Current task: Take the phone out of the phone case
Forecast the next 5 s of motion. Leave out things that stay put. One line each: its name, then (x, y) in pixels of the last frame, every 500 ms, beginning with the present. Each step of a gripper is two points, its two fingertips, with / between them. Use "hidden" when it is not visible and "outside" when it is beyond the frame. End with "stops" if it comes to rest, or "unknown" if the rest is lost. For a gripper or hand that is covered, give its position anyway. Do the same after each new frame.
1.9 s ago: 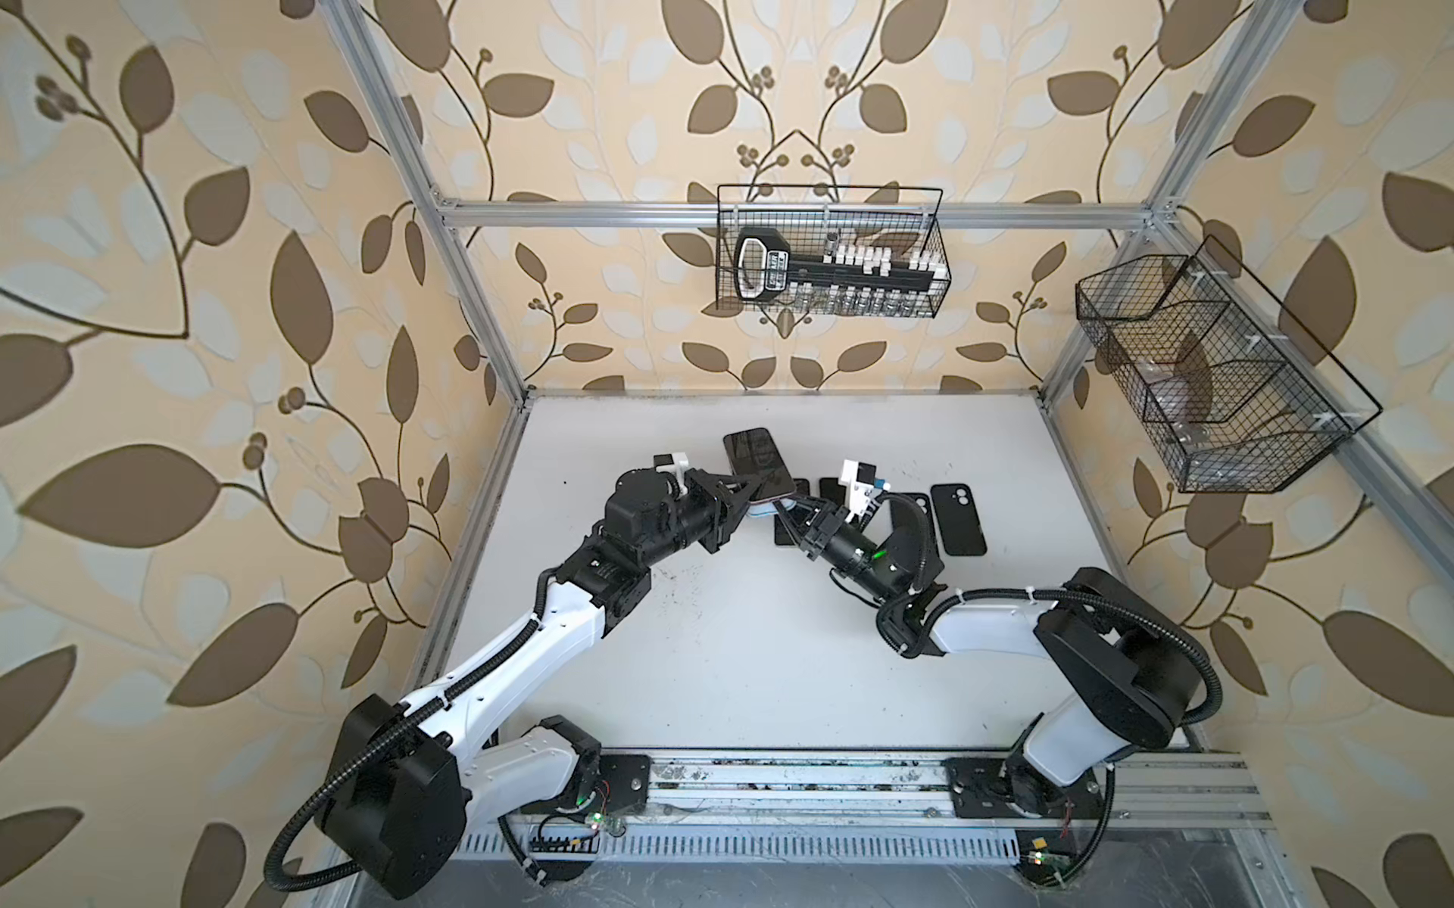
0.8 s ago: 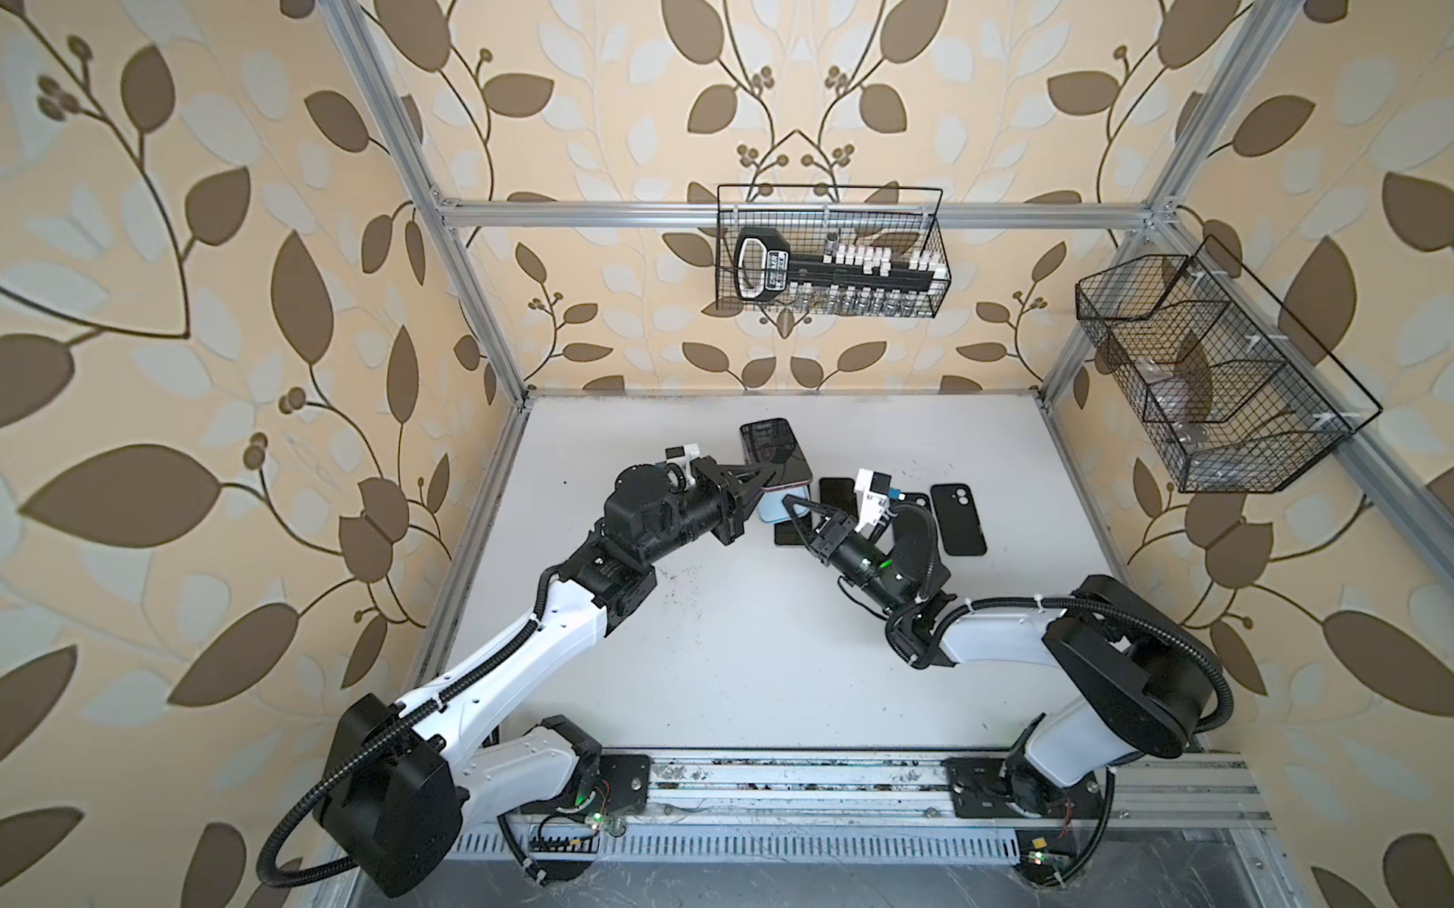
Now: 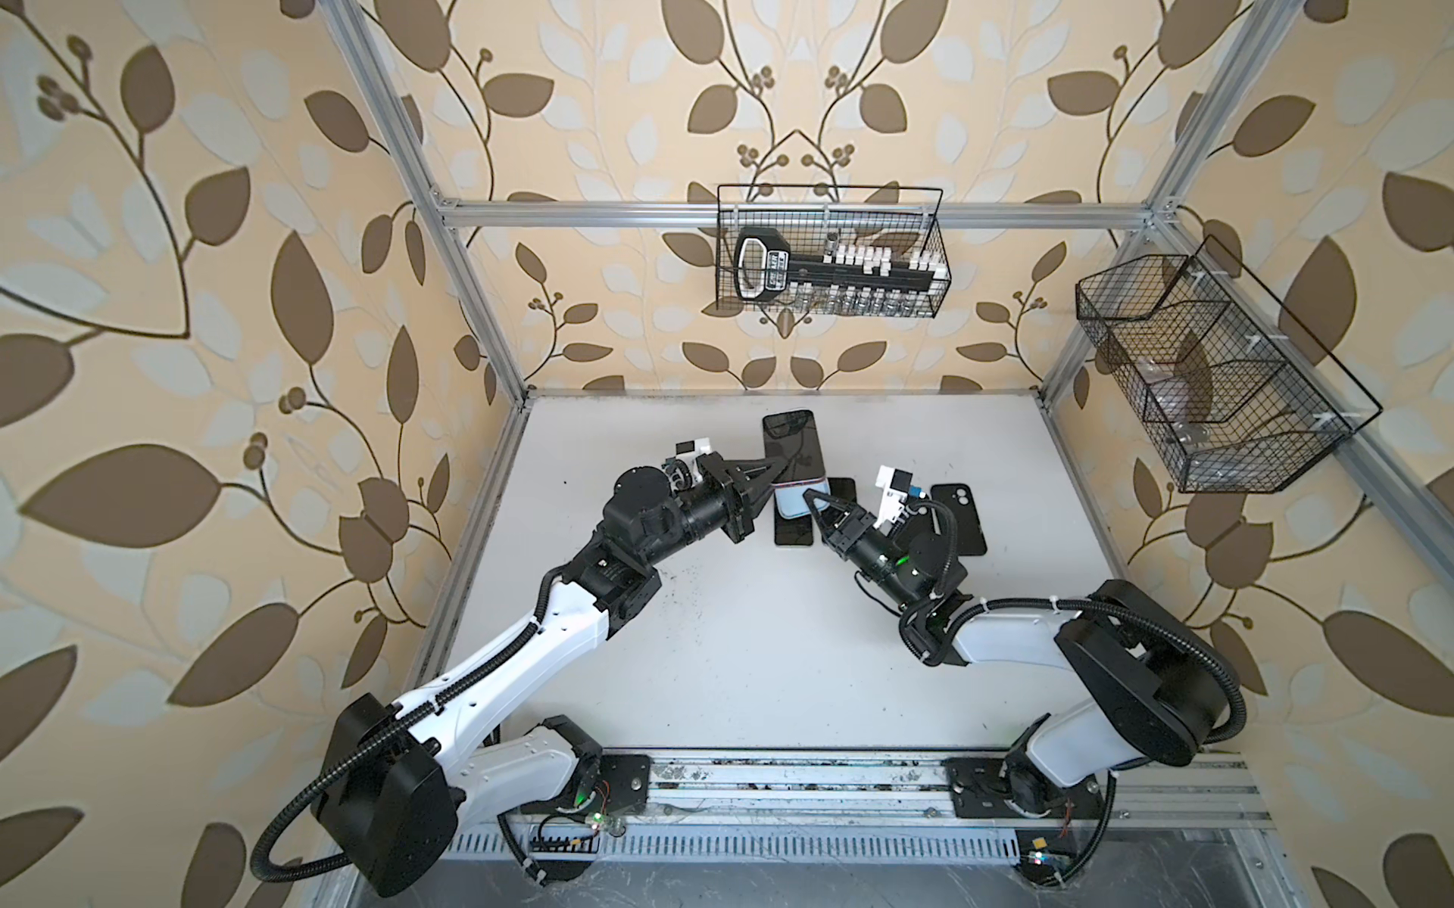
black smartphone: (793, 447) (804, 451) (805, 435) (779, 432) (749, 434) (738, 435) (741, 439) (738, 446) (744, 485) (759, 552) (765, 578)
light blue phone case: (797, 474) (805, 474) (810, 483) (824, 489) (850, 535) (869, 575) (876, 592) stops
robot's left gripper: (782, 464)/(781, 459) (794, 466)/(793, 461) (796, 442)/(795, 438) (783, 461)/(783, 457) (731, 451)/(730, 447) (733, 457)/(733, 453) (733, 460)/(732, 456) (731, 466)/(731, 463) (723, 485)/(723, 482) (744, 559)/(746, 556) (749, 601)/(751, 598)
robot's right gripper: (808, 493)/(808, 494) (812, 493)/(812, 494) (820, 508)/(821, 509) (832, 509)/(833, 511) (858, 556)/(859, 558) (882, 603)/(884, 605) (882, 611)/(887, 617) (888, 614)/(902, 631) (904, 616)/(923, 633) (897, 554)/(927, 570) (885, 550)/(933, 567)

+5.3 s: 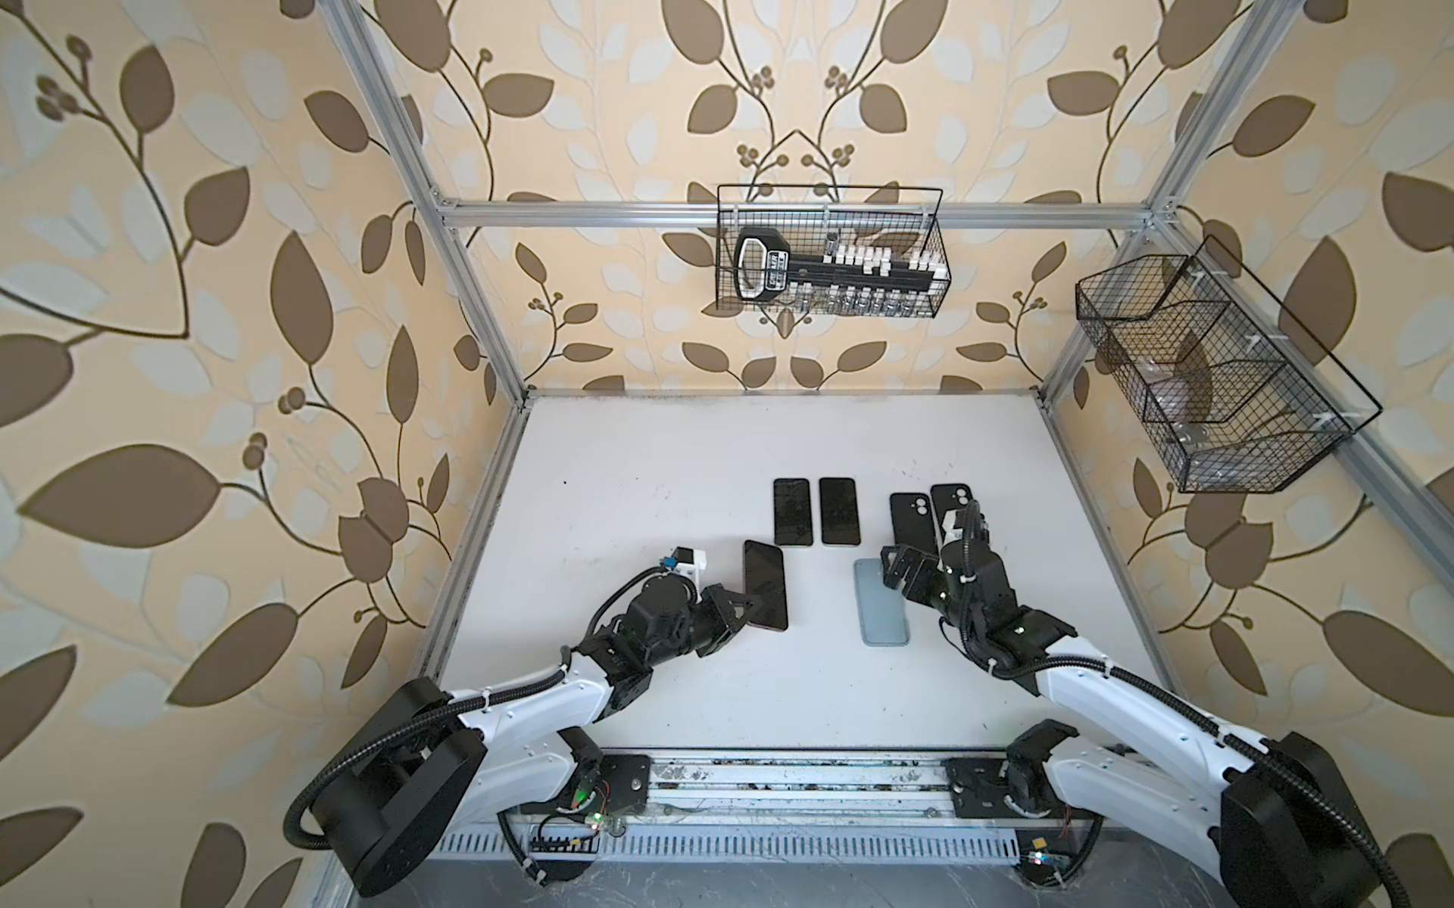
black smartphone: (766, 586) (788, 599) (797, 597) (805, 595) stops
robot's left gripper: (758, 605)/(760, 603) (782, 618)/(785, 615) (797, 614)/(800, 612) (803, 612)/(805, 609) (792, 620)/(804, 608) (772, 616)/(801, 594) (679, 510)/(735, 496) (565, 510)/(627, 495) (552, 537)/(606, 521) (568, 548)/(620, 535) (573, 540)/(624, 529)
robot's right gripper: (886, 551)/(934, 569) (891, 547)/(939, 565) (902, 551)/(950, 570) (903, 552)/(951, 571) (903, 552)/(951, 571) (904, 552)/(951, 571) (926, 519)/(975, 536) (929, 478)/(984, 484) (932, 514)/(990, 509) (929, 528)/(985, 521) (941, 530)/(996, 527)

